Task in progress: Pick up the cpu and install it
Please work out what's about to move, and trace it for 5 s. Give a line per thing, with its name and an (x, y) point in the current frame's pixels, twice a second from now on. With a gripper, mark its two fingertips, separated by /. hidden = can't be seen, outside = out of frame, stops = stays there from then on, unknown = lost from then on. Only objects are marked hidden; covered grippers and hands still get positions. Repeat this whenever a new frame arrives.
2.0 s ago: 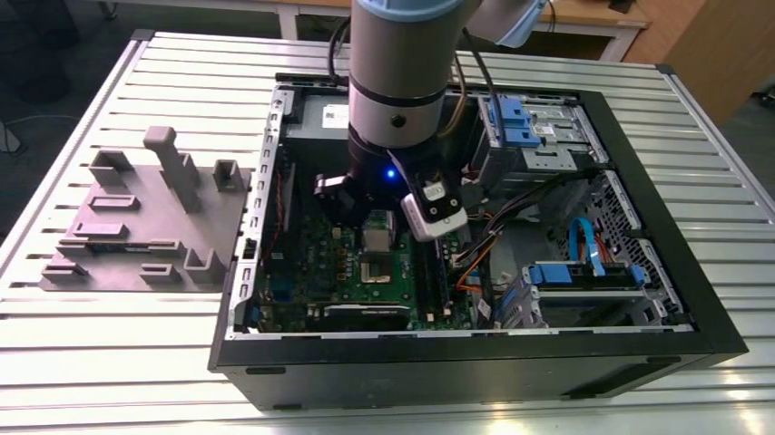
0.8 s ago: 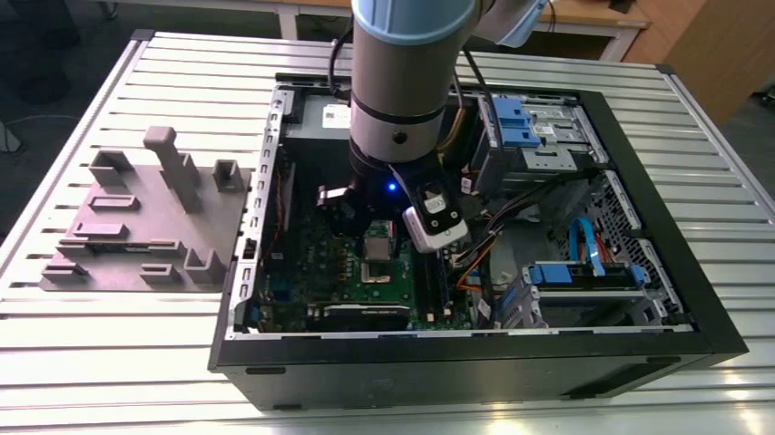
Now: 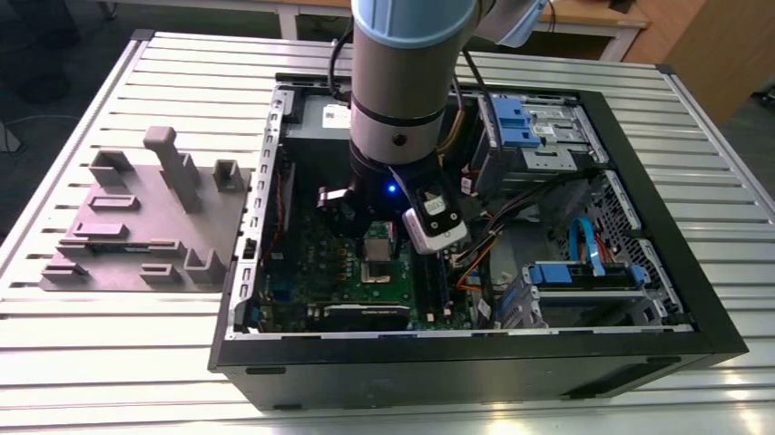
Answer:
silver square CPU: (377, 250) (377, 252) (377, 255) (377, 257) (377, 259) (377, 262) stops
gripper: (398, 256)/(367, 256) (398, 256)/(367, 256) (398, 259)/(367, 259) (398, 262)/(368, 262) (397, 266)/(367, 266) (397, 269)/(367, 269) stops

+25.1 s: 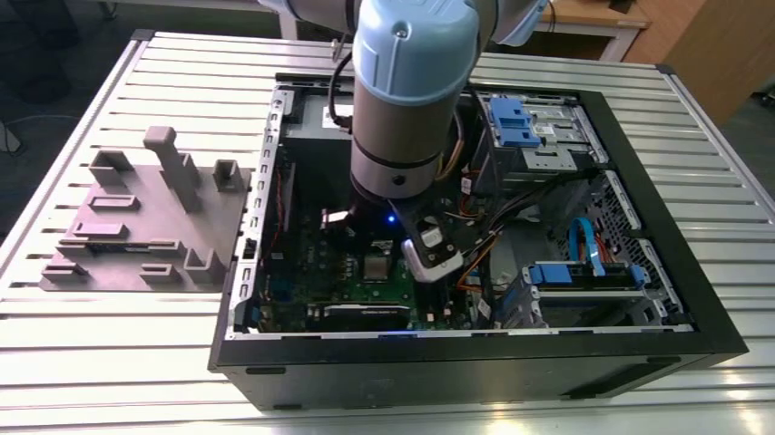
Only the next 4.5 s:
gripper: (397, 268)/(368, 268) (390, 266)/(374, 267) (383, 266)/(381, 266) (382, 266)/(382, 266) (382, 266)/(382, 266) (382, 266)/(382, 266) (382, 265)/(382, 265) (383, 261)/(383, 261) stops

